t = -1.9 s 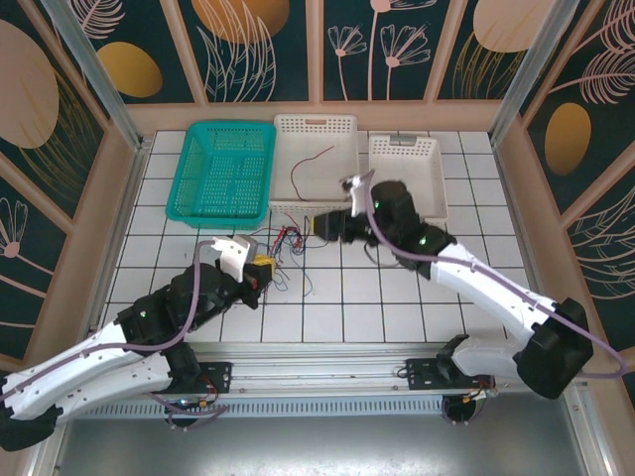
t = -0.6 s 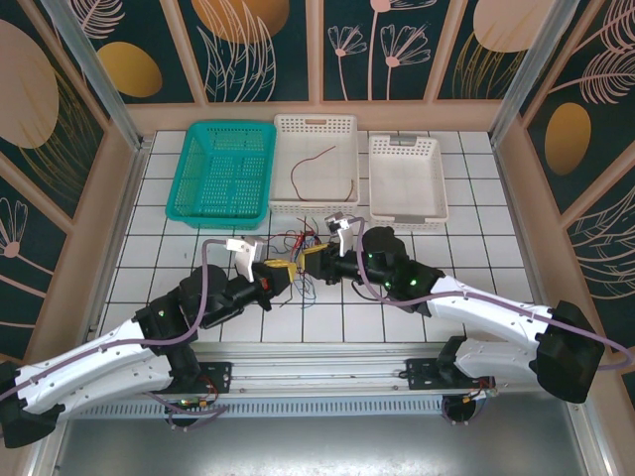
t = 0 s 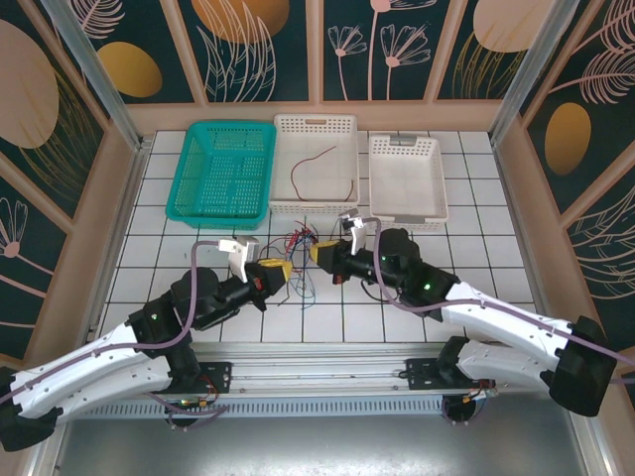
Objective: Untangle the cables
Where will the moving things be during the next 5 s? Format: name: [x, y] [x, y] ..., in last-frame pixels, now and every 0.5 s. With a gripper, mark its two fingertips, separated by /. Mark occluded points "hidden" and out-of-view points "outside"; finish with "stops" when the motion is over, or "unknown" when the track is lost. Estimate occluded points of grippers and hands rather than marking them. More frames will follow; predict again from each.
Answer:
blue cable: [299, 267] [300, 259] [294, 254] [289, 254] [278, 253] [244, 259] [281, 255] [306, 247] [321, 241] [328, 237] [331, 236]
blue cable: [304, 264] [314, 253] [327, 256] [325, 251] [327, 248] [313, 261] [321, 272] [308, 274] stops
red cable: [299, 242] [313, 243] [329, 249] [342, 255] [372, 260] [379, 272] [356, 267] stops
red cable: [295, 245] [301, 246] [304, 253] [310, 252] [341, 245] [351, 259] [332, 267] [334, 266] stops
black cable: [282, 256] [301, 256] [308, 258] [321, 254] [329, 251] [319, 262] [313, 274] [309, 271] stops
black cable: [308, 245] [333, 241] [364, 249] [372, 249] [388, 254] [363, 272] [346, 281] stops
black cable: [313, 240] [342, 233] [374, 238] [375, 235] [401, 238] [398, 245] [364, 238] [360, 234] stops
robot's left gripper: [289, 264]/[289, 264] [280, 263]/[280, 263] [264, 258]/[264, 258] [253, 259]/[253, 259] [229, 251]/[229, 251] [216, 247]/[216, 247] [271, 236]/[271, 236] [317, 218]/[317, 218] [327, 211]/[327, 211] [335, 203]/[335, 203] [339, 203]/[339, 203]
robot's right gripper: [313, 249]/[313, 248] [366, 227]/[366, 227] [405, 222]/[406, 223] [424, 232]/[424, 232] [456, 240]/[456, 240] [453, 245]/[453, 246] [386, 245]/[401, 249] [320, 260]/[336, 249] [309, 267]/[326, 253] [308, 250]/[325, 239] [316, 232]/[319, 230]

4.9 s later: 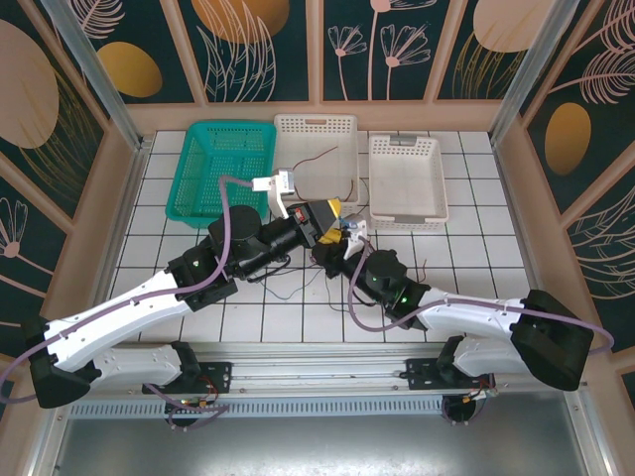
blue cable: [330, 236] [332, 236] [336, 240] [343, 243] [399, 175] [391, 171] [393, 174] [396, 178] stops
blue cable: [304, 275] [310, 272] [313, 284] [303, 301] stops
black cable: [308, 270] [310, 264] [313, 272] [316, 282] stops
black cable: [347, 281] [352, 277] [359, 274] [358, 280] stops
robot's left gripper: [339, 203]/[339, 203] [328, 214]/[334, 214] [306, 256]/[323, 261] [300, 268]/[320, 277] [290, 274]/[311, 283] [285, 277]/[306, 285] [282, 281]/[303, 288] [282, 281]/[303, 288] [277, 286]/[300, 292] [282, 279]/[305, 283] [291, 276]/[297, 277]
robot's right gripper: [313, 235]/[320, 231] [329, 221]/[329, 221] [338, 211]/[339, 211] [346, 206]/[346, 206] [407, 139]/[407, 139] [406, 148]/[406, 148] [406, 177]/[406, 177] [401, 184]/[413, 190] [383, 172]/[404, 179] [358, 223]/[379, 224] [358, 244]/[377, 245]

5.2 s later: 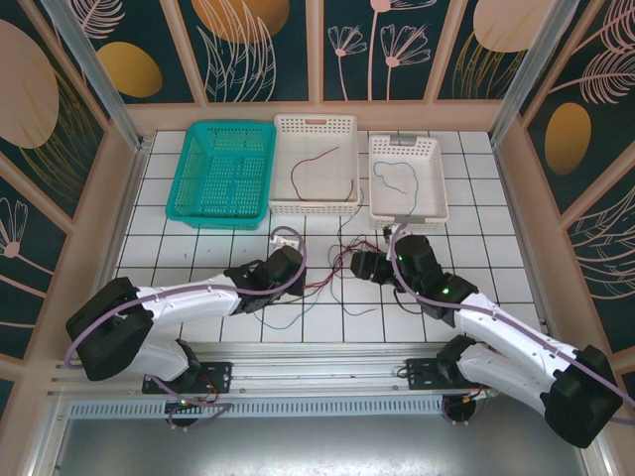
blue cable: [303, 300] [303, 288] [302, 283] [301, 282] [301, 282] [324, 270] [348, 254] [360, 238] [398, 228] [429, 226] [412, 186]
red cable: [365, 264] [363, 257] [357, 257] [355, 257] [353, 258] [340, 270] [321, 281] [296, 281] [291, 282] [292, 278] [303, 279]
red cable: [341, 263] [336, 255] [331, 253] [327, 251] [326, 251] [320, 251] [311, 251] [288, 253] [279, 255] [279, 253] [291, 255]
black cable: [315, 282] [311, 273] [309, 269] [307, 268] [307, 268] [310, 265] [308, 263] [282, 264] [270, 261] [268, 255] [277, 251]
black cable: [359, 281] [358, 276] [354, 274] [352, 273] [351, 273] [350, 280] [343, 287] [318, 282] [306, 280] [301, 277] [309, 276]
black cable: [357, 243] [353, 240] [351, 239] [349, 239] [349, 239] [346, 249] [337, 263] [310, 275] [299, 278] [288, 282] [294, 286]
robot's left gripper: [298, 271]/[298, 271] [299, 251]/[299, 251] [297, 241]/[297, 241] [294, 236]/[294, 236] [296, 235]/[296, 235] [283, 232]/[283, 232] [246, 228]/[246, 228] [225, 228]/[225, 228] [216, 224]/[216, 224] [234, 224]/[234, 224] [251, 224]/[251, 224]
robot's right gripper: [353, 258]/[371, 259] [339, 277]/[354, 277] [324, 280]/[337, 278] [323, 273]/[334, 268] [301, 289]/[313, 282] [315, 272]/[316, 272] [383, 249]/[383, 249] [421, 237]/[421, 237] [461, 224]/[462, 224] [449, 216]/[449, 217] [433, 176]/[433, 176]

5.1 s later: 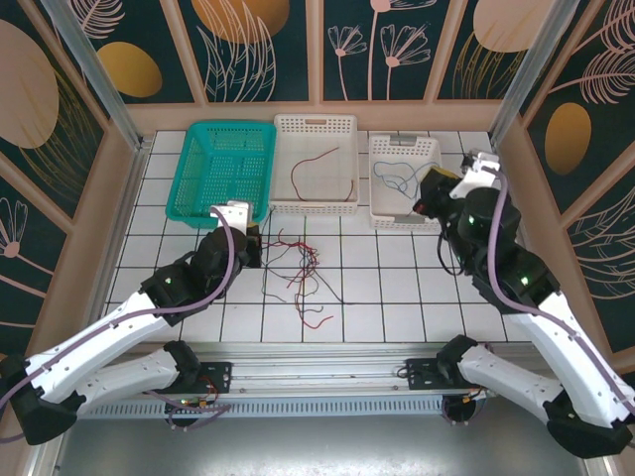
blue cable: [409, 180] [412, 167] [399, 180] [392, 190] stops
red cable: [305, 280] [305, 280] [305, 280] [305, 280] [306, 280] [306, 280] [309, 281] [310, 281] [313, 282] [320, 284] [325, 284]
red cable: [293, 255] [293, 255] [293, 255] [296, 255] [297, 255] [298, 256] [301, 257] [303, 257] [308, 259] [317, 258] [323, 253]
black cable: [279, 250] [279, 250] [279, 250] [280, 250] [281, 250] [282, 250] [283, 250] [285, 250] [288, 253] [294, 258] [299, 259]
black cable: [311, 276] [311, 276] [311, 276] [313, 276] [315, 277] [315, 277] [319, 279] [320, 279] [325, 280] [334, 284] [340, 285]
black cable: [295, 287] [295, 287] [295, 287] [296, 287] [297, 287] [297, 286] [299, 286] [300, 286] [301, 286] [306, 287] [313, 290]
robot's left gripper: [252, 224]/[252, 224] [253, 224]/[253, 224] [254, 225]/[254, 225] [257, 226]/[257, 226] [258, 227]/[258, 227] [260, 228]/[260, 228] [263, 230]/[263, 230] [266, 231]/[266, 231] [271, 233]/[271, 233] [284, 225]/[284, 225] [296, 219]/[296, 219]
robot's right gripper: [431, 169]/[431, 169] [439, 133]/[439, 133] [423, 145]/[423, 145] [407, 176]/[407, 176] [405, 179]/[409, 180] [403, 176]/[414, 181] [408, 171]/[423, 179] [415, 163]/[431, 172] [378, 172]/[393, 178] [323, 242]/[333, 234] [314, 267]/[326, 256]

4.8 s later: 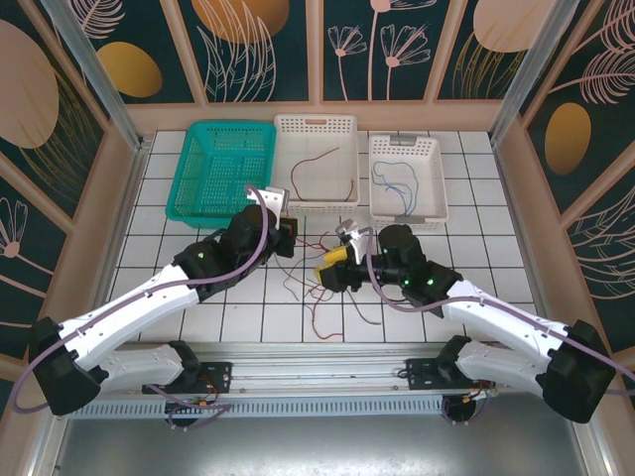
red cable: [322, 284] [330, 284] [335, 284] [336, 284] [339, 283] [342, 283] [344, 278] [346, 273] [347, 271] [329, 259] [329, 245]
red cable: [321, 254] [327, 252] [330, 253] [332, 254] [334, 256] [336, 257] [337, 252] [337, 247] [336, 245] [326, 247] [332, 249]
black cable: [298, 259] [301, 260] [303, 261] [304, 262] [304, 259] [306, 255] [308, 252] [310, 250] [309, 248] [294, 242] [253, 224]
black cable: [338, 286] [344, 285] [348, 285] [350, 285] [351, 284] [353, 284] [352, 278] [352, 273] [351, 272] [322, 269] [304, 262]
black cable: [310, 289] [319, 294] [324, 297] [325, 297] [326, 296] [327, 296] [329, 290] [331, 285] [331, 283] [318, 268] [321, 246]
robot's left gripper: [293, 220]/[293, 220] [302, 215]/[302, 215] [305, 214]/[305, 214] [304, 214]/[304, 214] [306, 216]/[306, 216] [306, 215]/[306, 215] [289, 226]/[318, 232] [283, 252]/[312, 263] [289, 251]/[305, 259] [291, 249]/[291, 249] [253, 224]/[253, 224]
robot's right gripper: [315, 271]/[325, 259] [302, 276]/[313, 262] [296, 275]/[308, 262] [321, 255]/[338, 244] [323, 231]/[336, 226] [332, 222]/[333, 222] [347, 210]/[347, 210] [343, 205]/[344, 205] [336, 212]/[337, 212] [349, 209]/[350, 209] [384, 215]/[385, 216]

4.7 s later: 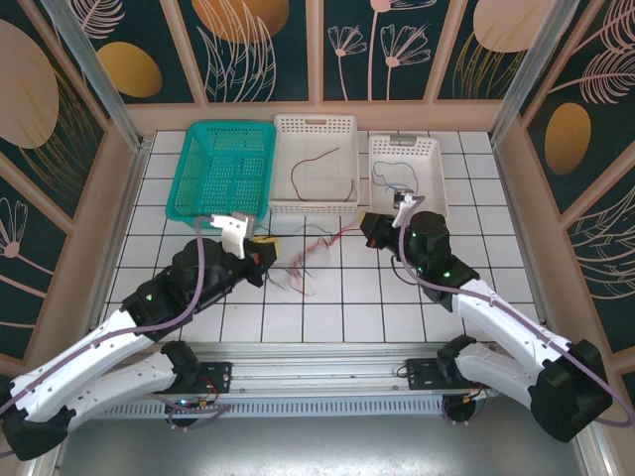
red cable: [317, 250] [337, 242] [349, 243] [350, 255] [351, 268] [353, 274] [355, 276] [358, 278] [356, 272] [350, 260] [350, 240]
red cable: [320, 249] [340, 249] [349, 252] [340, 259] [332, 266] [329, 275] [329, 287] [329, 298] [328, 294] [324, 281] [327, 261]
black cable: [285, 238] [232, 215] [202, 194] [204, 176] [207, 158] [213, 156] [219, 164] [226, 173] [229, 177] stops
black cable: [303, 267] [305, 258] [304, 255] [297, 259] [290, 263] [288, 273] [288, 286] [289, 299] [288, 301] [287, 296] [292, 288]
black cable: [310, 257] [329, 238] [339, 231] [337, 242] [335, 253] [336, 265] [339, 277] [342, 290] [341, 287] [337, 274] [336, 255]
robot's left gripper: [276, 240]/[276, 240] [238, 212]/[238, 212] [202, 195]/[202, 195] [223, 179]/[223, 179] [197, 141]/[197, 141] [195, 134]/[195, 134] [210, 153]/[210, 153] [217, 164]/[217, 164] [209, 166]/[228, 160] [198, 156]/[223, 147] [259, 198]/[280, 194]
robot's right gripper: [363, 214]/[364, 214] [392, 221]/[393, 221] [398, 234]/[399, 234] [393, 233]/[394, 233] [387, 237]/[388, 237] [373, 242]/[373, 242] [366, 245]/[366, 245] [367, 246]/[368, 246] [365, 230]/[365, 230] [359, 220]/[359, 219] [360, 200]/[360, 200]

